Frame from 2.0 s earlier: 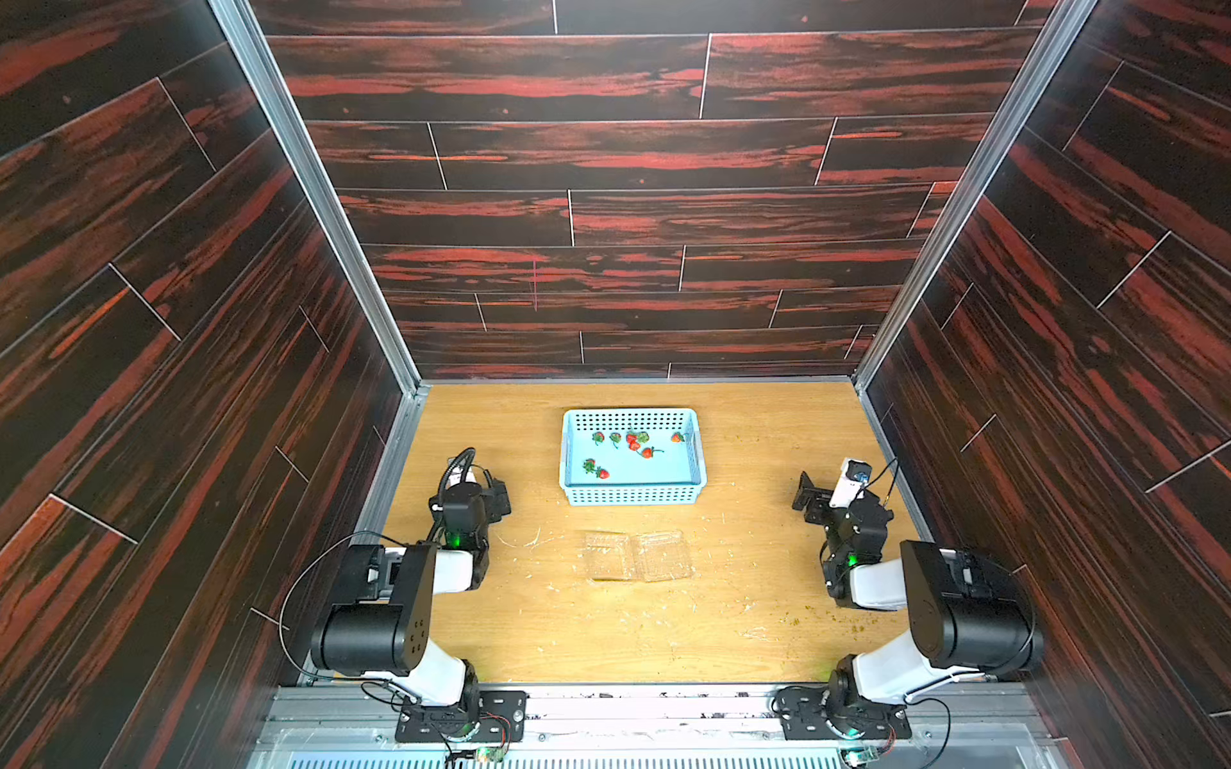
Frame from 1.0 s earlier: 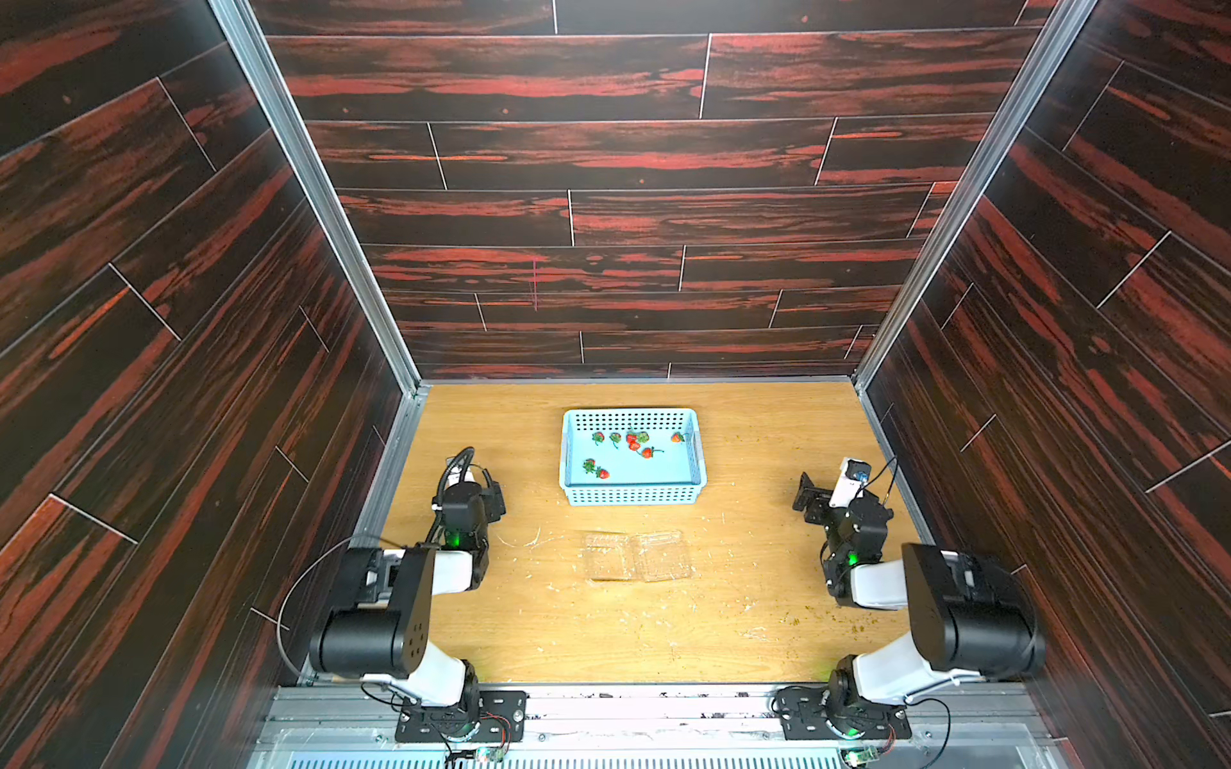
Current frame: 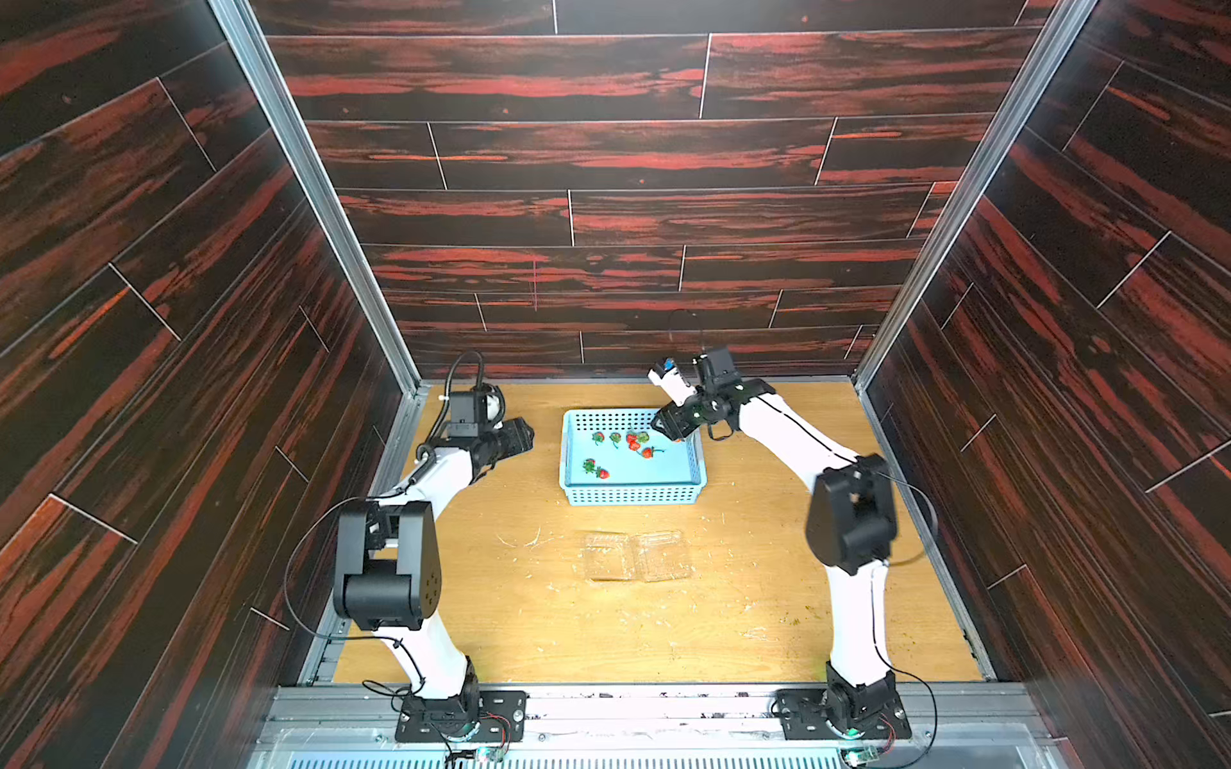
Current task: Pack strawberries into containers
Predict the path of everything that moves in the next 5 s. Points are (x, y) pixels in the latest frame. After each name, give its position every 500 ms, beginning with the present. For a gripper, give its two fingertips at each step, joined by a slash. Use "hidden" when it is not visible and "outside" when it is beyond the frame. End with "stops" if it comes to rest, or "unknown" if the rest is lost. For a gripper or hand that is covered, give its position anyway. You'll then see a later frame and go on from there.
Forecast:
red strawberry: (648, 452) (648, 452) (648, 452) (652, 454) (654, 452) (654, 447) (627, 465) (610, 544) stops
robot's left gripper: (508, 441)/(531, 432) (520, 434)/(541, 426) (534, 428)/(553, 421) (542, 435)/(561, 429) (542, 437)/(560, 431) (541, 439)/(560, 433) (540, 437)/(559, 430) (543, 436)/(561, 430) (548, 438)/(566, 432) stops
robot's right gripper: (653, 424)/(672, 409) (651, 432)/(664, 415) (656, 446)/(666, 430) (655, 457)/(664, 444) (658, 453)/(660, 450) (657, 452)/(657, 452) (632, 472)/(632, 471) (618, 551)/(618, 551) (615, 557)/(624, 545) (606, 446)/(619, 434) (606, 470)/(620, 456)

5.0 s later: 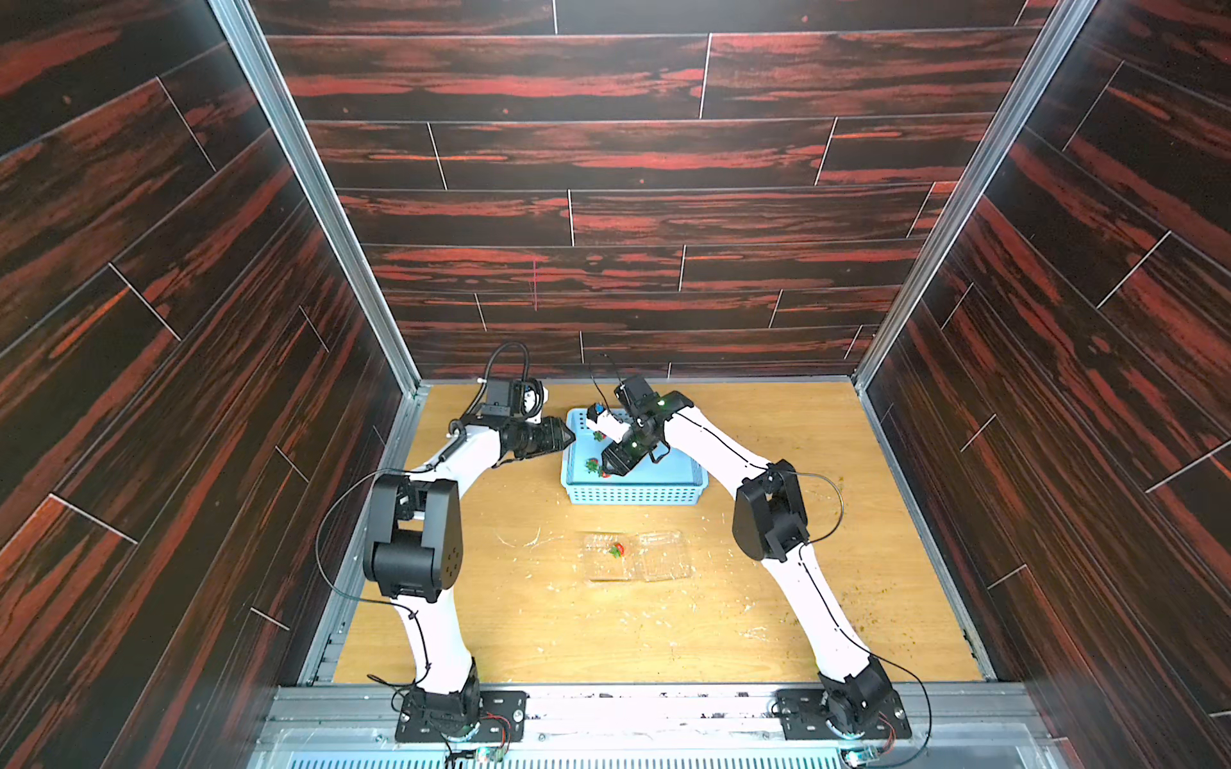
red strawberry: (604, 473) hidden hidden hidden hidden (610, 556) (612, 572) stops
robot's right gripper: (605, 470)/(619, 456) (599, 476)/(612, 461) (604, 469)/(610, 462) (607, 459)/(611, 455) (611, 466)/(615, 460) (604, 560)/(609, 552) (601, 552)/(612, 536) (601, 440)/(615, 426) (593, 456)/(607, 441) (591, 470)/(604, 457) (597, 465)/(603, 458)

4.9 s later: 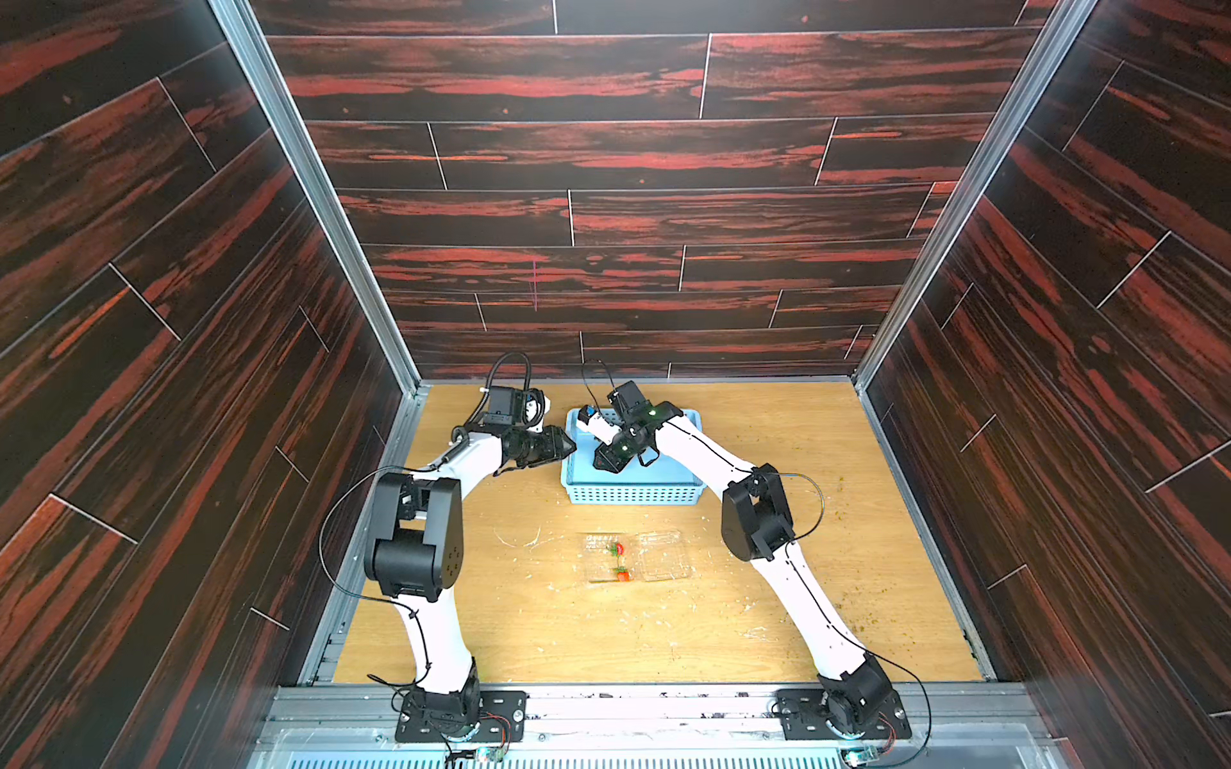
robot's right gripper: (596, 465)/(602, 458) (599, 466)/(604, 461) (600, 430)/(604, 425) (600, 536)/(603, 530) (606, 567)/(614, 556) (611, 492)/(622, 479) (627, 438)/(640, 429) (627, 441)/(641, 430) (630, 447)/(641, 439) (635, 446)/(641, 442) (642, 435)/(648, 431)

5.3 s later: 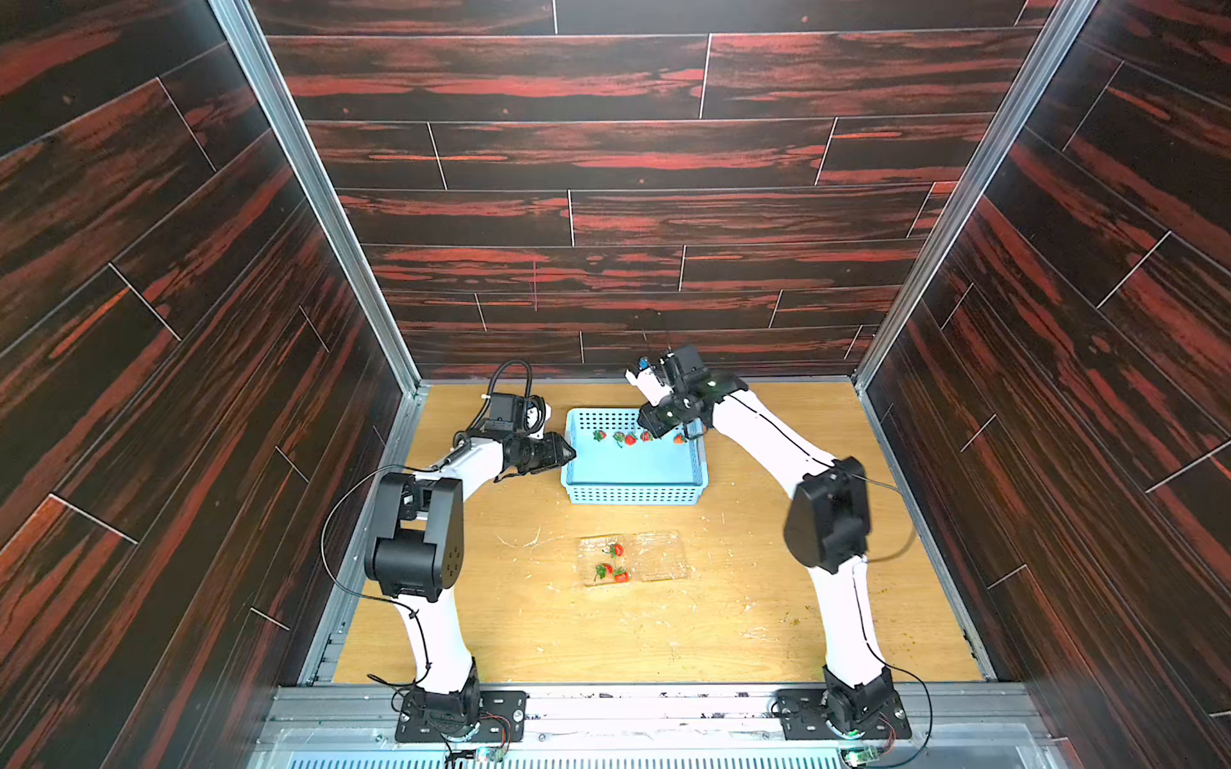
robot's right gripper: (640, 422)/(646, 418) (604, 534)/(608, 527) (603, 557)/(613, 542) (621, 439)/(634, 429) (637, 441)/(650, 433) (647, 439)/(661, 431) (653, 415)/(669, 408) (649, 424)/(665, 417) (640, 427)/(658, 421) stops

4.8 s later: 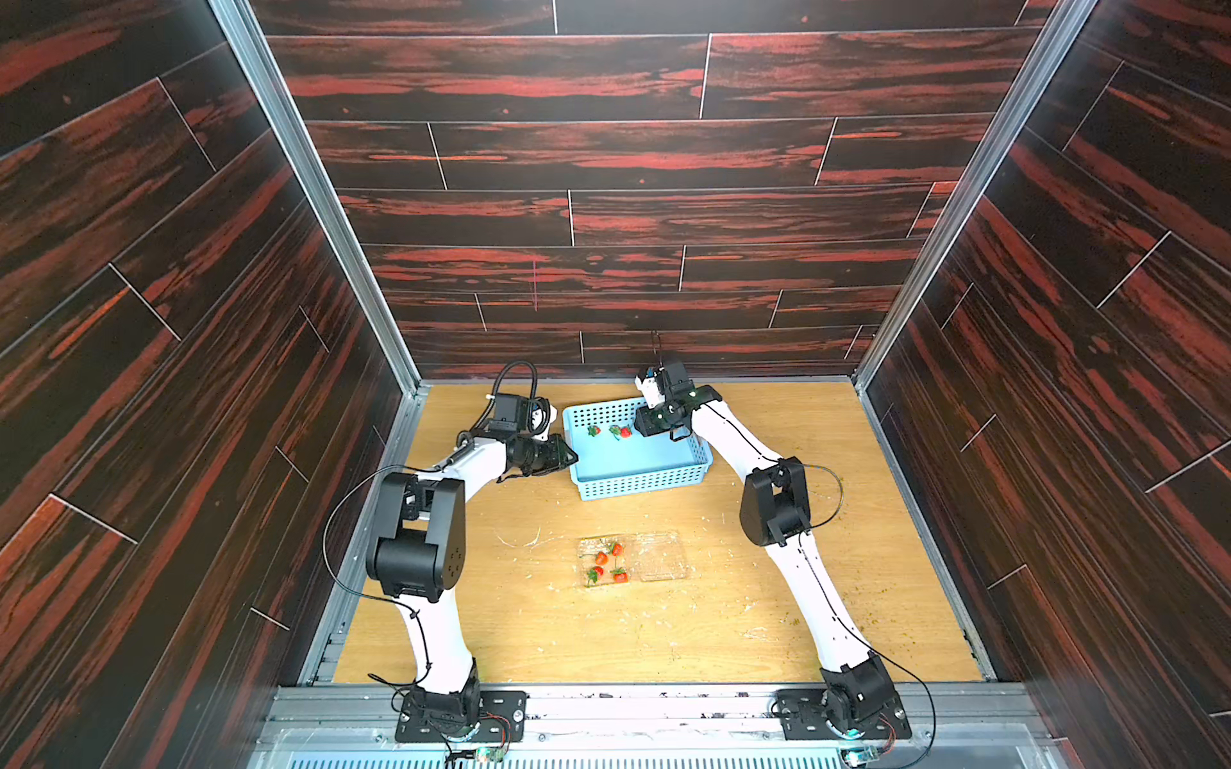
red strawberry: hidden hidden hidden (635, 461) hidden (600, 554) stops
robot's right gripper: (636, 425)/(649, 421) (640, 429)/(648, 427) (650, 441)/(656, 439) (622, 472)/(627, 468) (606, 558)/(613, 547) (624, 487)/(637, 475) (623, 450)/(638, 442) (631, 436)/(648, 428) (630, 440)/(646, 433) (632, 440)/(639, 438) (641, 430)/(645, 428)

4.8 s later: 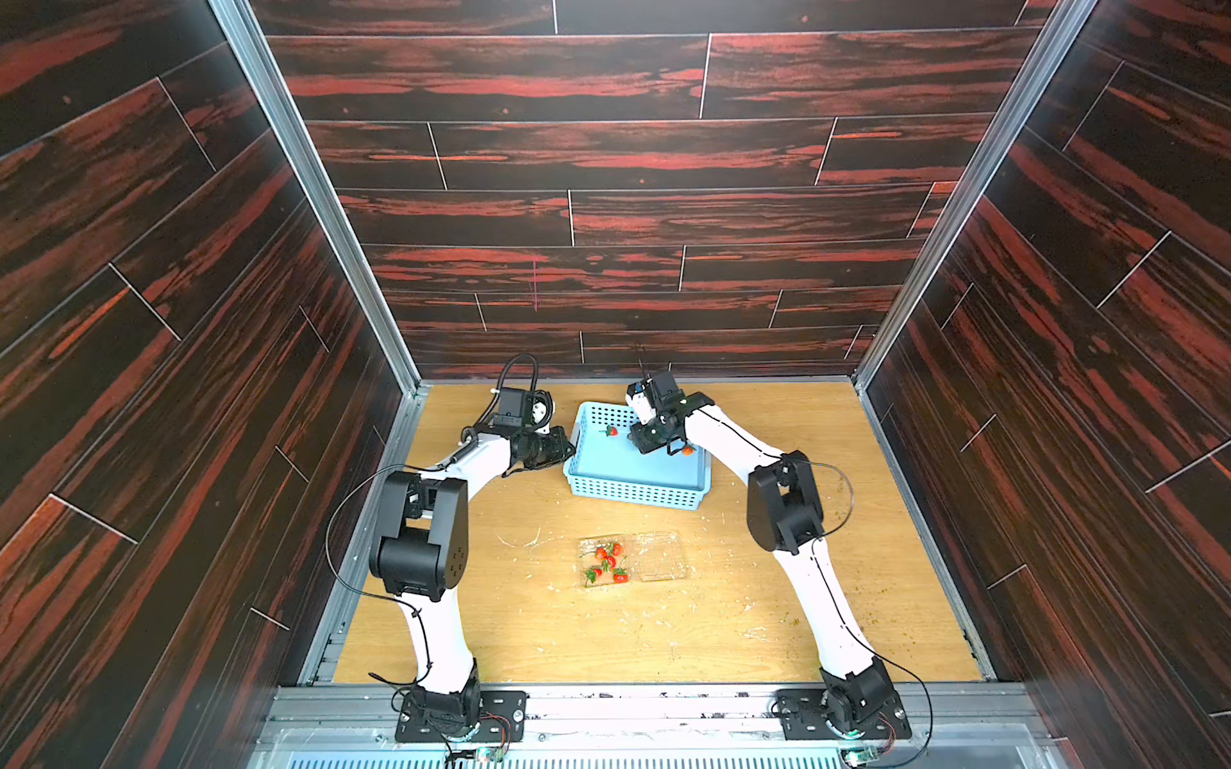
red strawberry: hidden hidden hidden hidden (606, 573) hidden hidden hidden (619, 536) stops
robot's right gripper: (639, 441)/(643, 439) (641, 427)/(645, 425) (594, 541)/(597, 537) (596, 566)/(604, 554) (599, 566)/(610, 549) (601, 554)/(614, 536) (603, 541)/(616, 524) (622, 547)/(636, 532) (612, 525)/(628, 509) (628, 542)/(644, 529) (627, 533)/(644, 520)

